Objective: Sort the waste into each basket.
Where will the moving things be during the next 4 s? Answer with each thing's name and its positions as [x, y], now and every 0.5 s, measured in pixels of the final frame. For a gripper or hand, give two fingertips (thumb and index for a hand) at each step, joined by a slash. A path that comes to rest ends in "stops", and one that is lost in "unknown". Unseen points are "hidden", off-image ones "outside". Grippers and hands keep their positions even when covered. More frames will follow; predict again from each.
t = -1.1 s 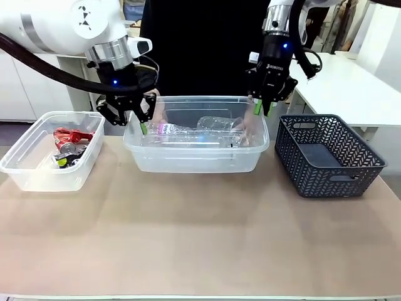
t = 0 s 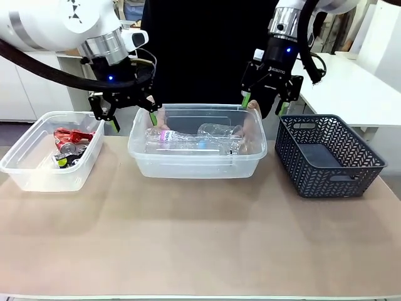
clear plastic bin with bottles: [197, 140] [196, 140] [197, 133] [198, 121] [193, 114] [170, 118] [132, 148] [129, 150] [128, 150]
plastic bottle with pink label: [175, 139] [174, 139] [176, 133] [179, 121] [176, 113] [162, 113] [150, 143] stops
clear plastic bottle: [221, 132] [219, 132] [219, 127] [219, 117] [210, 110] [171, 111] [130, 134] [123, 137] [122, 137]
hand on the left: [159, 105]/[161, 126] [158, 105]/[160, 126] [159, 100]/[160, 120] [161, 90]/[160, 110] [159, 85]/[155, 103] [150, 86]/[141, 96] [145, 112]/[141, 116] [138, 110]/[142, 118] outside
hand on the right: [249, 105]/[246, 132] [249, 105]/[245, 131] [248, 101]/[244, 127] [246, 93]/[242, 117] [238, 91]/[233, 115] [213, 107]/[202, 137] [169, 138]/[169, 156] [206, 126]/[206, 134] [237, 130]/[237, 137]
robot's left gripper: [154, 124]/[120, 130] [155, 125]/[120, 131] [150, 109]/[115, 115] [110, 141]/[69, 154] [109, 135]/[67, 149] [66, 105]/[44, 147] [21, 49]/[22, 109] [20, 49]/[20, 109] [17, 49]/[18, 109]
robot's right gripper: [276, 115]/[245, 107] [277, 116]/[245, 108] [299, 104]/[265, 95] [383, 152]/[342, 131] [380, 149]/[339, 130] outside [379, 119]/[387, 66] [395, 115]/outside [395, 115]/outside

